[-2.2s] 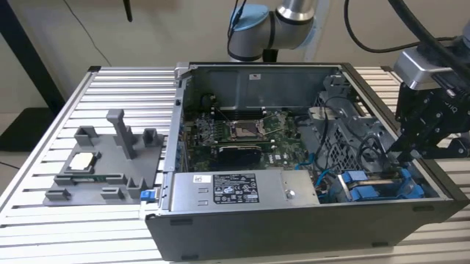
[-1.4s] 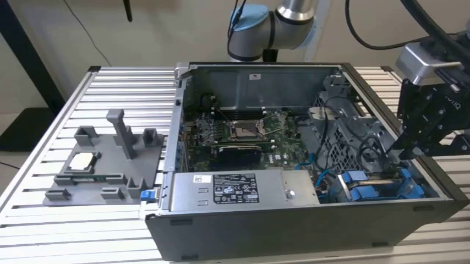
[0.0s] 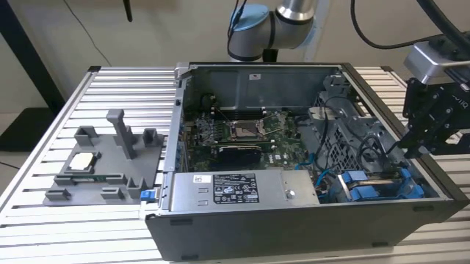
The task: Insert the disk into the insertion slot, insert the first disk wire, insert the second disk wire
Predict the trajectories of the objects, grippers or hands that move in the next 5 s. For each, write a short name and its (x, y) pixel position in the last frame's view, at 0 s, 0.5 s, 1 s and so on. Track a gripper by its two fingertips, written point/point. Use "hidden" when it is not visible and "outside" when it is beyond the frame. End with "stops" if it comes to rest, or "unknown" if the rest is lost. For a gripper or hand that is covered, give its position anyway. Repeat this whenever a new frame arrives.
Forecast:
gripper: (405, 147)/(411, 156) (410, 146)/(416, 155) (412, 145)/(418, 154) (412, 144)/(418, 153) (411, 144)/(418, 153) (408, 141)/(414, 150) (407, 141)/(412, 150) (407, 140)/(412, 149) (408, 142)/(410, 146) stops

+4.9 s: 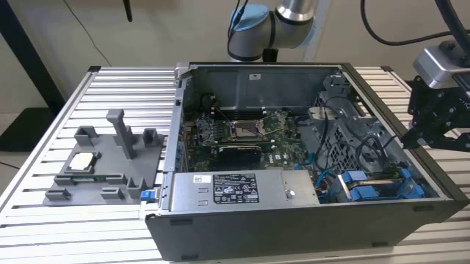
black disk wire: (379, 149) (376, 147) (373, 144) (369, 141) (368, 140) (367, 140) stops
gripper: (408, 142)/(410, 146) (403, 142)/(405, 145) (396, 140)/(398, 143) (392, 138)/(393, 142) (390, 137)/(392, 140) (390, 136)/(392, 139) (390, 136)/(391, 139) (387, 137)/(389, 140) (381, 137)/(383, 140) (377, 137)/(378, 140) (376, 138)/(378, 141)

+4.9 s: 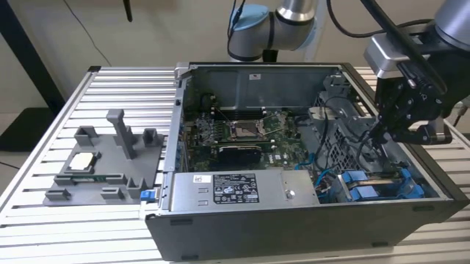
gripper: (376, 137)/(378, 141) (377, 142)/(379, 145) (380, 148)/(382, 151) (380, 148)/(382, 151) (380, 149)/(382, 152) (380, 149)/(382, 152) (379, 151)/(381, 154) (379, 152)/(380, 155) (378, 155)/(380, 158) (377, 160)/(379, 163) (375, 161)/(376, 164)

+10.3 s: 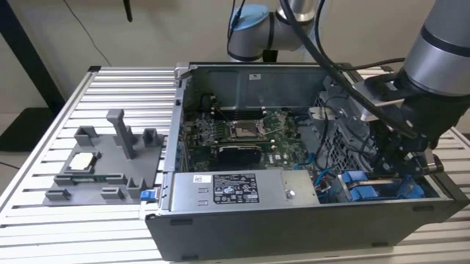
gripper: (378, 167)/(380, 170) (378, 169)/(379, 172) (377, 169)/(379, 172) (379, 163)/(384, 170) (380, 161)/(385, 168) (383, 159)/(388, 167) (387, 157)/(392, 164) (392, 149)/(398, 157) (398, 141)/(404, 148) (404, 133)/(410, 141) (406, 130)/(412, 137)

